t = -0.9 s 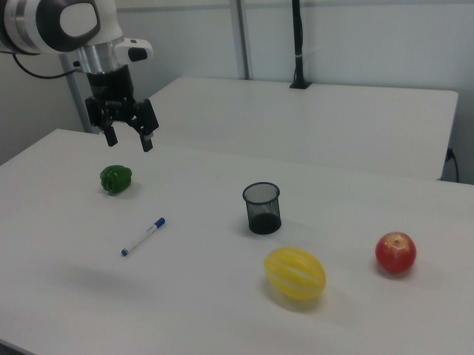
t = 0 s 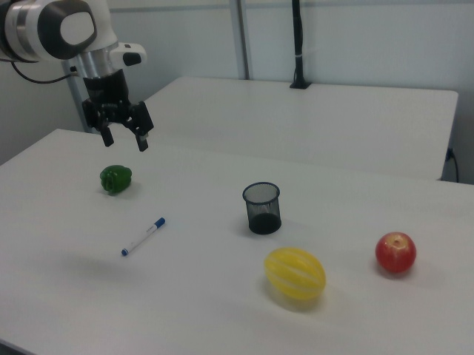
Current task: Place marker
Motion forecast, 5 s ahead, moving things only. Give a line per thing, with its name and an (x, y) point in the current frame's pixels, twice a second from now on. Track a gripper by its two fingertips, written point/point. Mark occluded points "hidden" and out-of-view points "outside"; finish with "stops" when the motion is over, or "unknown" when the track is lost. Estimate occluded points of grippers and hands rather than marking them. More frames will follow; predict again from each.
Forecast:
white marker with blue cap: (144, 237) (144, 237) (144, 237) (144, 237) (144, 237) (144, 237) (145, 238) (146, 238) (140, 220) (129, 184) (159, 187)
gripper: (145, 149)/(113, 145) (146, 159)/(116, 155) (156, 187)/(128, 181) (169, 212)/(142, 206) (169, 227)/(144, 222) (167, 231)/(149, 227) (161, 232)/(153, 230) (159, 232)/(154, 231) (157, 223)/(153, 222) (143, 179)/(138, 178) (150, 168)/(145, 167)

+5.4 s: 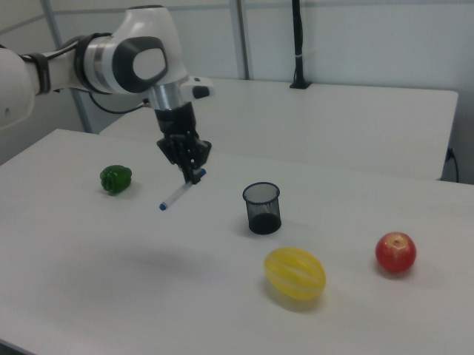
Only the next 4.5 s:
white marker with blue cap: (183, 189) (218, 172) (245, 164) (257, 168) (266, 174) (265, 187) (264, 198) stops
gripper: (198, 182)/(192, 181) (237, 165)/(231, 164) (265, 138)/(259, 137) (274, 135)/(269, 134) (276, 157)/(271, 156) (275, 162)/(269, 161) (279, 163)/(262, 160) (280, 162)/(252, 157) (257, 153)/(229, 149) (204, 146)/(175, 144)

